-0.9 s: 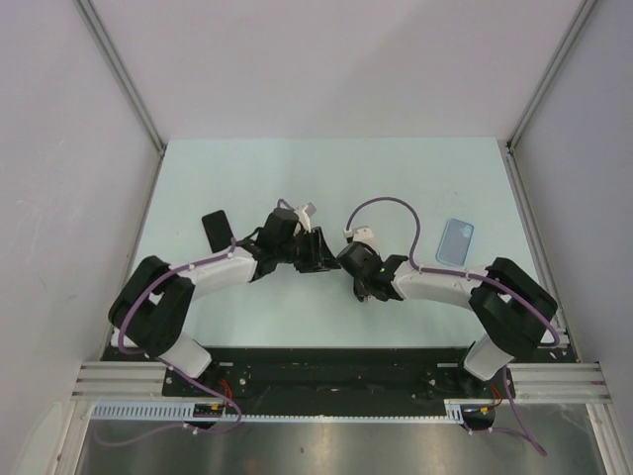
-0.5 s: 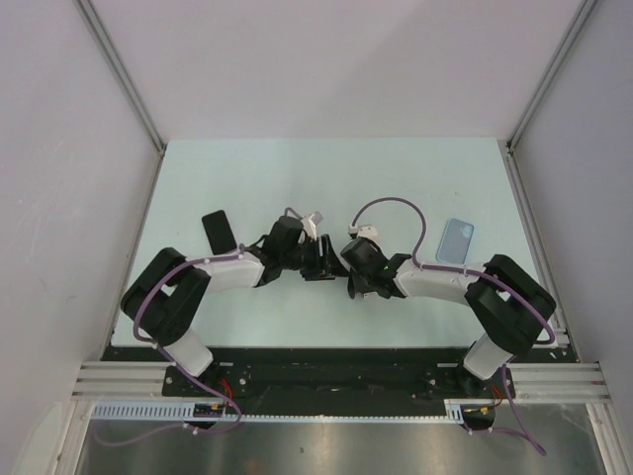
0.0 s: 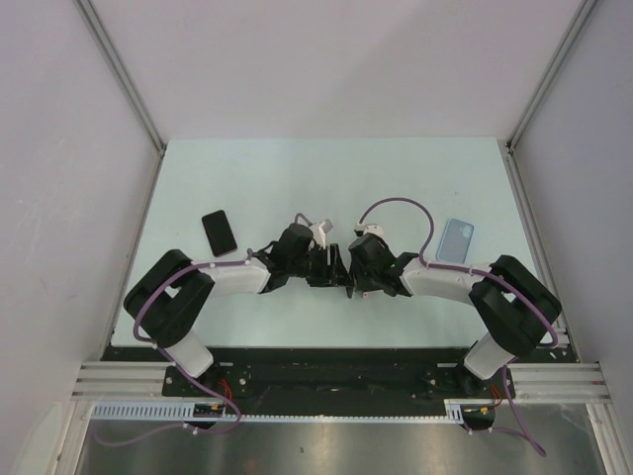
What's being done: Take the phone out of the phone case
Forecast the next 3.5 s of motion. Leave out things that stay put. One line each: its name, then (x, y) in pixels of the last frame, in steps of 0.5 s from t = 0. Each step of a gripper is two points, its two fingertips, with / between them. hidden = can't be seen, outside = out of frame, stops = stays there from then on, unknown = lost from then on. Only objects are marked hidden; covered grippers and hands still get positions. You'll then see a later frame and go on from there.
black phone: (352, 271) (352, 269) (354, 262) (355, 254) hidden (300, 214) stops
pink phone case: (361, 270) (362, 268) (371, 262) (394, 247) (420, 228) stops
robot's left gripper: (340, 283)/(354, 282) (347, 281)/(352, 281) (352, 271)/(353, 271) (339, 256)/(339, 256) (303, 214)/(303, 214) (282, 211)/(306, 220) (288, 226)/(319, 232) (278, 269)/(306, 273)
robot's right gripper: (356, 283)/(365, 281) (356, 280)/(365, 279) (362, 276)/(370, 275) (399, 256)/(401, 256) (410, 220)/(431, 235) (429, 216)/(459, 232) (436, 255)/(468, 272) (427, 264)/(459, 279)

